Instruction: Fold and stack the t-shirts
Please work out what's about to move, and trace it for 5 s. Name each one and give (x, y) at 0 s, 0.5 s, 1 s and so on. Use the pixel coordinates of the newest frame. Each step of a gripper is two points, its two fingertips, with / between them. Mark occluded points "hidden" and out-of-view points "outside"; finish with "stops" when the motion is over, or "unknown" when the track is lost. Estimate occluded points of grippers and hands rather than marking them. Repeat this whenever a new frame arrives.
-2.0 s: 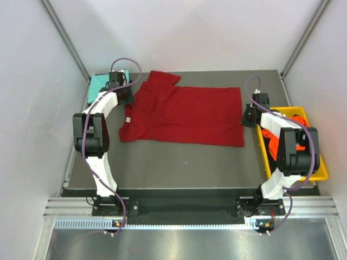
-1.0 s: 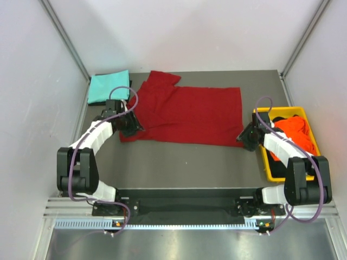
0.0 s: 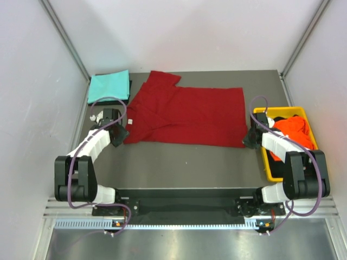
red t-shirt: (184, 113) (184, 114) (184, 117) (184, 120) stops
robot's left gripper: (121, 142)/(127, 137) (126, 146)/(129, 143) (123, 144)/(123, 144) (117, 148)/(121, 145) (126, 127)/(131, 122) (138, 121)/(143, 116) (137, 118)/(143, 113) (139, 117)/(139, 117) (142, 115)/(142, 115) (148, 105)/(148, 105) (150, 101)/(150, 101)
robot's right gripper: (247, 145)/(247, 145) (247, 144)/(247, 144) (249, 145)/(249, 145) (246, 155)/(247, 155) (244, 155)/(249, 158) (245, 148)/(251, 152) stops

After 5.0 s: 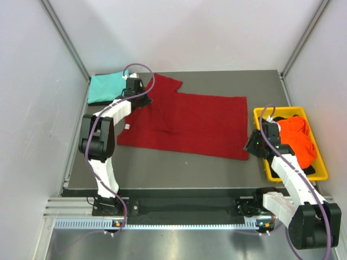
robot's left gripper: (150, 101)/(150, 101) (148, 103)/(148, 103) (142, 105)/(147, 104) (133, 136)/(136, 135) (124, 139)/(126, 139) (120, 139)/(124, 138) (139, 116)/(144, 113) (148, 129)/(153, 126) (154, 128)/(156, 127) (160, 115)/(160, 115) (170, 109)/(170, 109)
robot's right gripper: (246, 147)/(252, 151) (245, 148)/(249, 150) (244, 150)/(247, 152) (242, 153)/(243, 154) (243, 153)/(243, 153) (245, 152)/(246, 153) (245, 142)/(250, 144) (243, 138)/(249, 140) (241, 138)/(247, 141) (239, 139)/(244, 141) (238, 138)/(243, 140)

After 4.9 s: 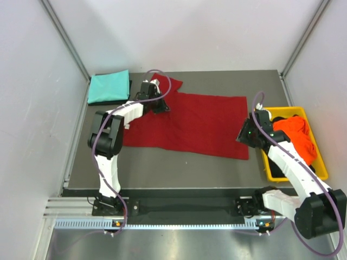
robot's left gripper: (169, 110)/(169, 110) (166, 110)/(170, 109) (137, 122)/(143, 119) (123, 142)/(128, 137) (121, 145)/(124, 142) (117, 145)/(120, 142) (114, 146)/(118, 143) (116, 144)/(122, 139) (121, 150)/(126, 145) (120, 147)/(124, 143) (122, 145)/(122, 145)
robot's right gripper: (238, 138)/(243, 141) (231, 135)/(237, 137) (217, 142)/(222, 143) (216, 141)/(221, 143) (217, 144)/(222, 146) (220, 145)/(226, 148) (231, 155)/(236, 157) (233, 153)/(239, 156) (240, 155)/(245, 160) (244, 156)/(248, 161) (246, 158)/(246, 159)

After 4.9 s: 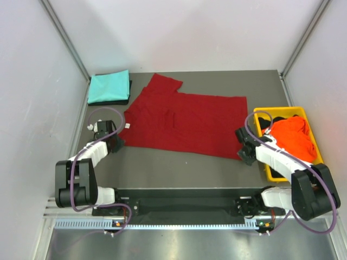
red t-shirt: (184, 121) (184, 121) (184, 122) (184, 122) (184, 123) (182, 127) (182, 130) stops
robot's left gripper: (122, 145)/(122, 145) (118, 146)/(118, 146) (116, 146)/(119, 143) (118, 148)/(122, 144) (119, 146)/(119, 146) (115, 153)/(115, 153) (108, 159)/(115, 151) (111, 128)/(123, 119) (143, 132)/(154, 129) (143, 135)/(154, 133) (143, 135)/(153, 133)
robot's right gripper: (245, 157)/(247, 160) (248, 159)/(248, 159) (248, 159)/(248, 159) (248, 159)/(248, 159) (249, 159)/(249, 159) (249, 163)/(249, 163) (247, 165)/(252, 168) (241, 143)/(250, 147) (233, 103)/(243, 102) (232, 103)/(241, 99) (237, 101)/(246, 97)

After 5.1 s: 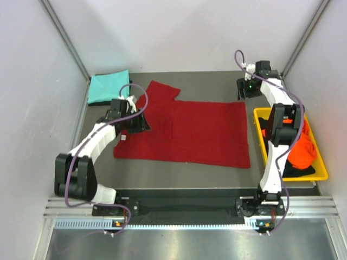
robot's left gripper: (142, 131)/(150, 129) (136, 112)/(143, 111) (138, 115)/(144, 115) (142, 115)/(143, 115) (143, 115)/(143, 115) (141, 114)/(141, 114) (140, 110)/(140, 110) (138, 109)/(138, 109) (131, 107)/(137, 106) (135, 138)/(140, 136) (121, 147)/(127, 144)
robot's right gripper: (238, 99)/(247, 97) (191, 110)/(197, 109) (172, 118)/(177, 118) (168, 122)/(173, 122) (169, 121)/(169, 121) (168, 120)/(168, 120) (168, 118)/(168, 118) (169, 117)/(169, 117) (181, 122)/(186, 121) (213, 152)/(217, 153) (222, 157)/(226, 158)

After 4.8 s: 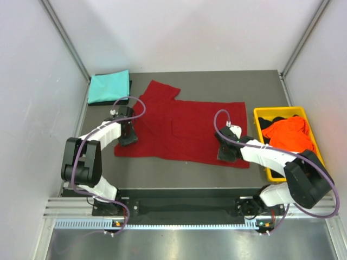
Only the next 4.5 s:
robot's left gripper: (127, 145)/(133, 143) (114, 143)/(121, 140) (138, 124)/(144, 122) (146, 135)/(152, 134) (146, 135)/(151, 134) (145, 135)/(151, 135) (140, 96)/(146, 94) (139, 94)/(146, 93) (141, 96)/(145, 95) (144, 97)/(144, 97)
robot's right gripper: (222, 157)/(226, 158) (225, 156)/(229, 157) (226, 112)/(234, 113) (233, 99)/(242, 99) (238, 104)/(246, 103) (238, 103)/(243, 102) (240, 104)/(240, 104) (240, 102)/(240, 102) (239, 101)/(239, 101) (241, 106)/(241, 106)

